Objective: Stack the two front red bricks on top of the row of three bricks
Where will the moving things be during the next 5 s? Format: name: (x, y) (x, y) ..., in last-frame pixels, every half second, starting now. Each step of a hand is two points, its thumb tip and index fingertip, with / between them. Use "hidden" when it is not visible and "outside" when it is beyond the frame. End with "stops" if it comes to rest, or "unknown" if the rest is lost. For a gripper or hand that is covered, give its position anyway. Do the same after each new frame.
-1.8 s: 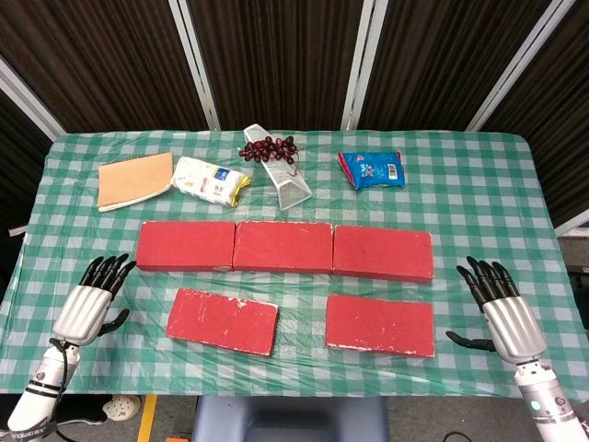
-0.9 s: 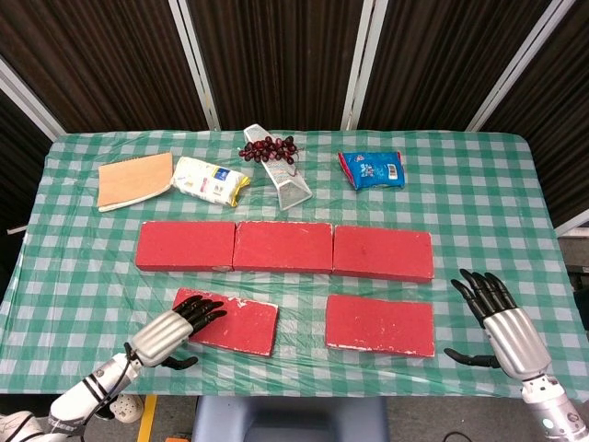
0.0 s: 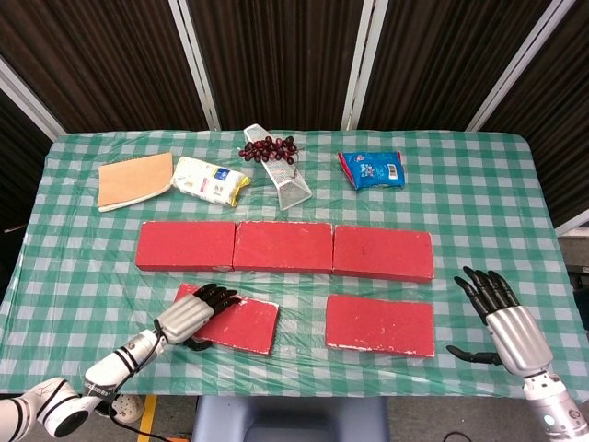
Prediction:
red brick: (224, 319) (223, 307) (223, 288) (231, 246) (238, 236) (239, 239) (236, 241) stops
left robot hand: (211, 343)/(240, 299) (211, 332)/(238, 284) (213, 314)/(237, 264) (223, 272)/(245, 222) (231, 260)/(253, 211) (231, 263)/(253, 215) (229, 265)/(250, 216) (227, 266)/(248, 217) (226, 266)/(249, 219) (192, 282)/(212, 233) (160, 301)/(176, 249)
right robot hand: (447, 347)/(455, 277) (448, 347)/(455, 277) (449, 345)/(457, 275) (451, 337)/(461, 268) (450, 332)/(461, 265) (449, 332)/(459, 264) (448, 331)/(459, 264) (449, 331)/(460, 264) (449, 331)/(460, 264) (427, 345)/(431, 278) (405, 356)/(402, 291)

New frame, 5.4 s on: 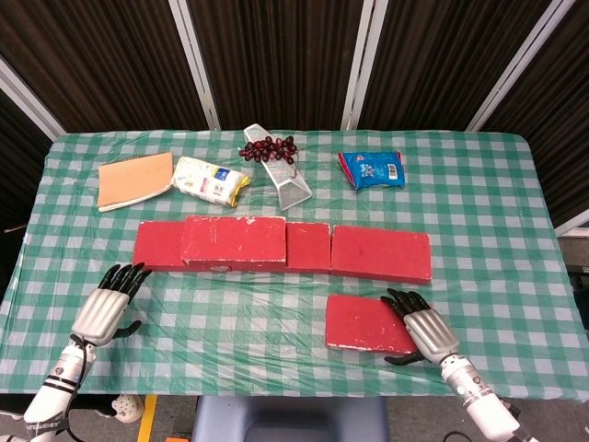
red brick: (380, 325) (380, 326) (383, 320) (366, 267) (359, 247) (355, 238) (350, 242) stops
left robot hand: (140, 322)/(151, 271) (138, 322)/(149, 271) (136, 320)/(145, 269) (132, 317)/(139, 266) stops
right robot hand: (385, 358)/(381, 297) (379, 354)/(377, 300) (382, 348)/(379, 294) (370, 296)/(365, 239) (361, 274)/(357, 220) (355, 262)/(352, 211) (349, 265)/(346, 215) (347, 266)/(344, 213) (348, 267)/(344, 209) stops

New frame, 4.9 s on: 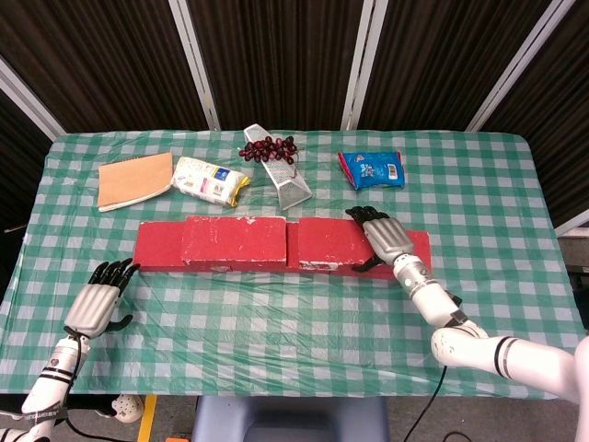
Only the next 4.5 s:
red brick: (351, 245) (351, 245) (351, 245) (351, 245) (348, 245) (341, 244) (337, 244) stops
left robot hand: (131, 316)/(139, 265) (131, 316)/(139, 265) (131, 316)/(140, 265) (132, 316)/(140, 266) (131, 316)/(139, 265) (131, 315)/(138, 264) (131, 315)/(138, 264) (130, 315)/(138, 264) (126, 311)/(133, 260) (121, 307)/(125, 256)
right robot hand: (352, 268)/(346, 211) (359, 266)/(358, 208) (391, 271)/(391, 217) (412, 287)/(413, 243) (400, 290)/(400, 248) (393, 290)/(394, 247) (388, 291)/(388, 247) (392, 291)/(391, 242) (420, 301)/(425, 242) (451, 316)/(467, 252)

